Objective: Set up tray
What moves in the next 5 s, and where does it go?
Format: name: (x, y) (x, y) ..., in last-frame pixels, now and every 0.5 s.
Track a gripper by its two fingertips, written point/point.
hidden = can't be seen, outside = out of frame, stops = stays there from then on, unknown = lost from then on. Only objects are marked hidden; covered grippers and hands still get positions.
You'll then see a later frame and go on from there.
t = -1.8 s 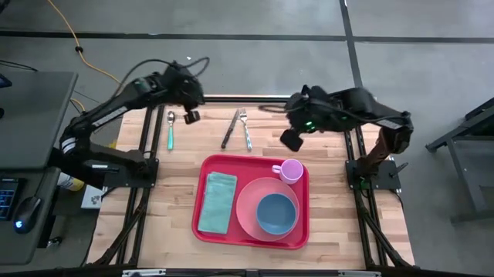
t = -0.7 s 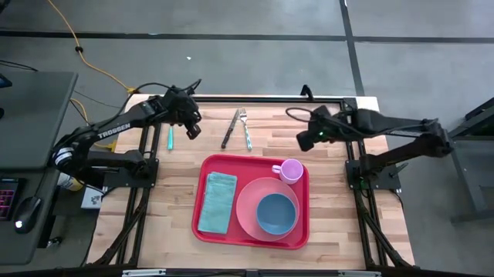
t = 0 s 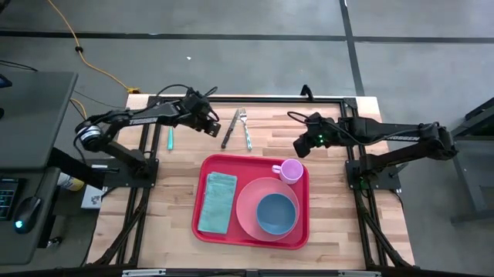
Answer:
black-handled knife: (230, 129) (230, 129) (230, 129) (230, 129) (230, 129) (230, 129) (230, 129) (230, 128) (225, 126) (215, 123) (212, 144)
fork with patterned handle: (246, 129) (246, 129) (246, 129) (246, 129) (246, 129) (246, 129) (246, 129) (257, 141) (270, 143) stops
robot's left gripper: (212, 126)/(216, 128) (219, 125)/(223, 128) (216, 123)/(225, 128) (220, 126)/(227, 133) (224, 129)/(232, 136) (225, 133)/(233, 139) (223, 139)/(231, 145) (224, 140)/(225, 142) (221, 135)/(222, 137) (209, 132)/(210, 134) (201, 148)/(202, 150)
robot's right gripper: (299, 137)/(299, 137) (299, 137)/(299, 137) (299, 138)/(299, 138) (302, 138)/(302, 138) (308, 132)/(308, 132) stops

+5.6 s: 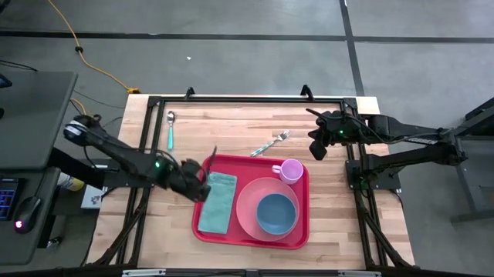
black-handled knife: (208, 169) (214, 179) (218, 186) (217, 189) (224, 197) (226, 200) stops
robot's left gripper: (201, 188)/(203, 189) (213, 205)/(215, 206) (214, 200)/(215, 202) (213, 205)/(215, 206) (218, 211)/(221, 212) (223, 215)/(225, 216) stops
robot's right gripper: (308, 135)/(308, 135) (307, 137)/(307, 137) (306, 140)/(306, 140) (305, 145)/(305, 145) (305, 149)/(305, 149) (306, 151)/(306, 151) stops

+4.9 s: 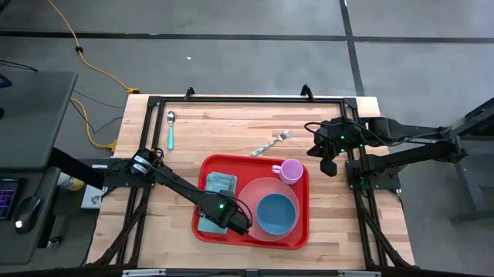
fork with patterned handle: (270, 143) (270, 143) (270, 143) (270, 143) (270, 143) (270, 143) (270, 143) (270, 143) (270, 143) (266, 143) (253, 140)
robot's left gripper: (222, 217)/(225, 218) (221, 217)/(228, 219) (222, 204)/(227, 206) (244, 155)/(247, 160) (263, 130)/(263, 139) (266, 132)/(269, 144) (267, 138)/(270, 149) (267, 139)/(270, 150) (266, 143)/(268, 149) (266, 146)/(266, 147) (262, 132)/(263, 132)

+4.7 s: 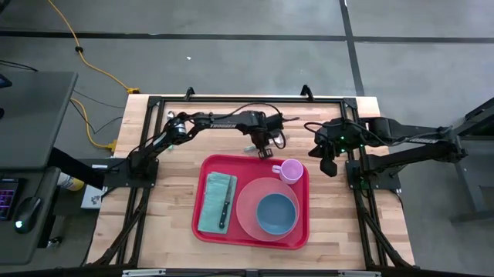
fork with patterned handle: (265, 143) (245, 138) (226, 134) (205, 171) (213, 192) (217, 202) stops
robot's left gripper: (264, 143)/(264, 144) (255, 128)/(255, 128) (218, 123)/(219, 124) (205, 172)/(206, 172) (213, 198)/(214, 198) (217, 205)/(218, 206) (220, 208)/(220, 208) (221, 203)/(221, 203) (219, 202)/(219, 202) stops

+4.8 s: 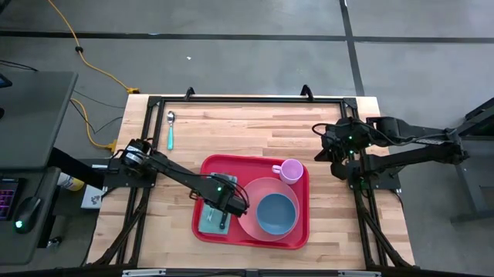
robot's left gripper: (216, 199)/(217, 200) (220, 204)/(220, 204) (221, 204)/(224, 205) (223, 204)/(228, 206) (221, 195)/(226, 197) (217, 156)/(222, 158) (186, 115)/(192, 118) (181, 136)/(186, 138) (169, 136)/(182, 138) (163, 136)/(176, 139) (166, 140)/(178, 143)
robot's right gripper: (314, 160)/(314, 160) (315, 160)/(315, 160) (315, 160)/(315, 160) (315, 160)/(315, 160) (315, 160)/(315, 160) (314, 159)/(314, 159) (319, 158)/(319, 158) (319, 150)/(319, 150) (319, 147)/(319, 147) (316, 144)/(316, 144) (316, 143)/(316, 143)

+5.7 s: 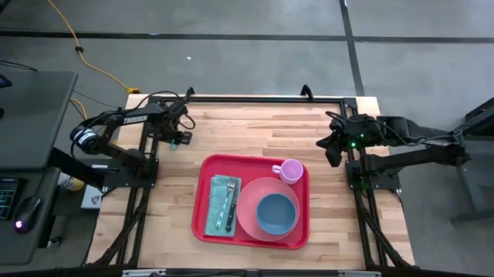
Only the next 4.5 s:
teal-handled spoon: (174, 130) (177, 128) (180, 127) (178, 125) (148, 104) (140, 87) (156, 80) (173, 72) (224, 126) (223, 168)
robot's left gripper: (172, 143)/(179, 144) (174, 144)/(176, 145) (183, 139)/(185, 140) (176, 142)/(177, 142) (152, 124)/(153, 124) (149, 109)/(150, 110) (157, 98)/(157, 100) (171, 92)/(170, 94) (228, 141)/(229, 144) (217, 185)/(220, 186)

